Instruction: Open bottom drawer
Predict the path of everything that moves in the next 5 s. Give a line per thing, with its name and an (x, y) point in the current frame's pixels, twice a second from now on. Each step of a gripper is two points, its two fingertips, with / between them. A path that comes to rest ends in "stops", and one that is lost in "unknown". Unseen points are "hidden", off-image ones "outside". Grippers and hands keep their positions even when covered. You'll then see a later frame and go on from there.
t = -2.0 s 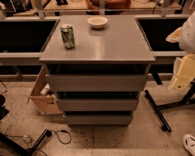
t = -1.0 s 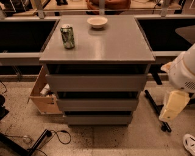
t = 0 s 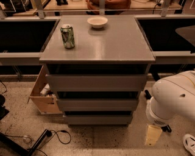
robot gripper with yellow fingers: (148, 102)/(149, 145) (141, 106)/(141, 147) (134, 111)/(133, 150) (128, 113)/(127, 148) (124, 114)/(124, 147) (122, 115)/(122, 146) (120, 116)/(120, 145) (117, 117)/(118, 144) (115, 116)/(116, 142) (113, 115)/(114, 139) (112, 114)/(113, 136)

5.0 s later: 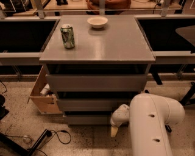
grey drawer: (98, 118) (98, 118) (98, 118) (98, 119) (98, 122) (98, 123) (98, 124) (98, 124) (98, 124) (98, 123) (98, 127)
robot gripper with yellow fingers: (112, 114)/(113, 136) (111, 113)/(111, 135) (110, 114)/(111, 136) (111, 117)/(111, 133) (114, 124)/(114, 129) (114, 125)/(114, 130) (114, 126)/(114, 131) (114, 125)/(114, 133) (114, 122)/(114, 137) (114, 122)/(115, 143) (116, 132)/(116, 146)

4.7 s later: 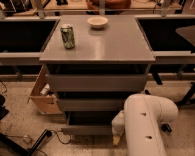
grey drawer: (98, 123) (98, 128) (98, 132) (98, 135) stops
robot gripper with yellow fingers: (115, 124)/(115, 145) (117, 136)/(117, 147) (118, 144)/(119, 151) (120, 148)/(120, 154) (121, 149)/(121, 155) (122, 150)/(122, 155) (122, 150)/(122, 155) (122, 150)/(122, 155) (122, 148)/(122, 155) (122, 145)/(122, 155) (122, 148)/(123, 155)

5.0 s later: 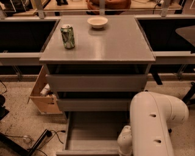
grey drawer: (98, 136) (98, 136) (98, 137) (98, 137) (98, 138) (98, 139) (98, 140) stops
robot gripper with yellow fingers: (122, 148)/(123, 155) (124, 152)/(125, 155) (125, 154)/(126, 155) (125, 154)/(126, 155) (126, 155)/(126, 155) (126, 155)/(127, 155) (127, 155)/(127, 155) (128, 155)/(129, 155) stops

